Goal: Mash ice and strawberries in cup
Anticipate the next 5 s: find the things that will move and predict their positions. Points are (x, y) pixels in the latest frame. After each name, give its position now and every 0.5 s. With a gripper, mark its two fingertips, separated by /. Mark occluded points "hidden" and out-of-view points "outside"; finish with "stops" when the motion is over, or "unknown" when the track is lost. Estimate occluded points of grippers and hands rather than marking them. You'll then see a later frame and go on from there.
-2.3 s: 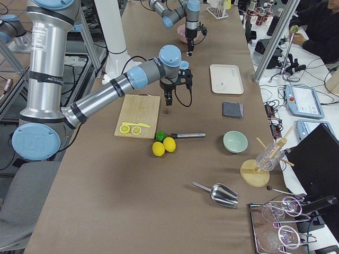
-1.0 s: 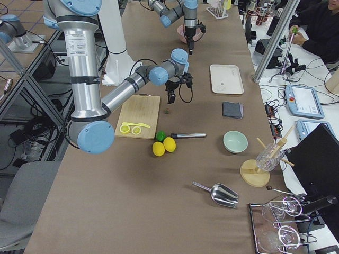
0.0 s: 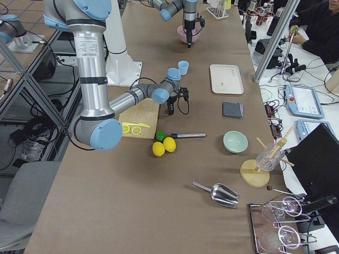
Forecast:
small strawberry: (167, 111) (171, 100) (176, 89) (180, 77) hidden hidden hidden hidden hidden hidden hidden
robot's left gripper: (186, 45)/(187, 50) (187, 45)/(188, 50) (191, 40)/(191, 45) (194, 29)/(192, 34) (196, 17)/(193, 22) (196, 15)/(193, 19) (196, 14)/(193, 19) (197, 11)/(195, 16) (196, 8)/(194, 13) (195, 5)/(193, 11) (194, 5)/(192, 10)
robot's right gripper: (169, 105)/(170, 115) (168, 110)/(168, 114) (169, 101)/(170, 104) (180, 74)/(180, 78) (188, 59)/(188, 63) (188, 59)/(187, 63) (185, 61)/(185, 64) (186, 59)/(185, 68) (190, 73)/(190, 83) (194, 94)/(195, 105) (197, 112)/(199, 124)

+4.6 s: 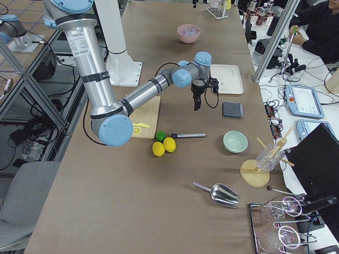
steel muddler with black tip: (188, 135) (188, 135) (188, 135) (188, 135) (188, 135) (192, 122) (191, 96) (187, 66) (186, 48) (190, 51) (192, 52)
robot's right gripper: (194, 99)/(196, 111) (198, 117)/(200, 128) (199, 126)/(201, 136) (199, 131)/(200, 139) (198, 134)/(199, 138) (203, 123)/(203, 127) (205, 83)/(206, 86) (197, 49)/(198, 53) (192, 40)/(193, 43) (196, 43)/(197, 46) (198, 48)/(199, 51)

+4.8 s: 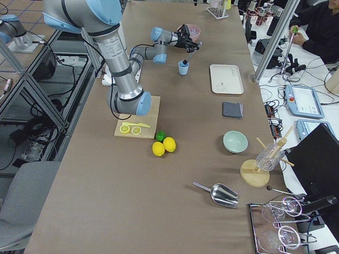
steel muddler with black tip: (192, 53) (192, 51) (192, 49) (192, 47) (191, 51) (191, 54) (192, 62) (194, 72) (196, 81) (193, 101) (190, 122)
robot's right gripper: (198, 46)/(199, 49) (197, 49)/(198, 52) (197, 45)/(198, 48) (197, 39)/(198, 42) (196, 46)/(197, 49) (196, 48)/(197, 51) (196, 46)/(198, 49) (204, 38)/(205, 41) (207, 69)/(208, 73) (205, 102)/(205, 105) (200, 122)/(201, 126)

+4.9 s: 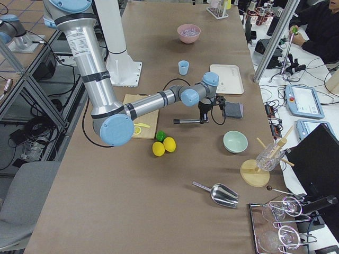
steel muddler with black tip: (191, 121) (189, 126) (188, 131) stops
robot's left gripper: (193, 2)/(192, 7) (193, 2)/(191, 7) (193, 2)/(191, 7) (196, 2)/(194, 7) outside outside outside outside stops
robot's right gripper: (201, 120)/(201, 124) (196, 130)/(197, 133) (197, 131)/(198, 135) (204, 123)/(204, 135) (208, 124)/(209, 139) (192, 138)/(194, 155) (183, 151)/(184, 170) (175, 160)/(177, 179) (173, 163)/(175, 182) (172, 164)/(174, 184) (172, 166)/(173, 186)

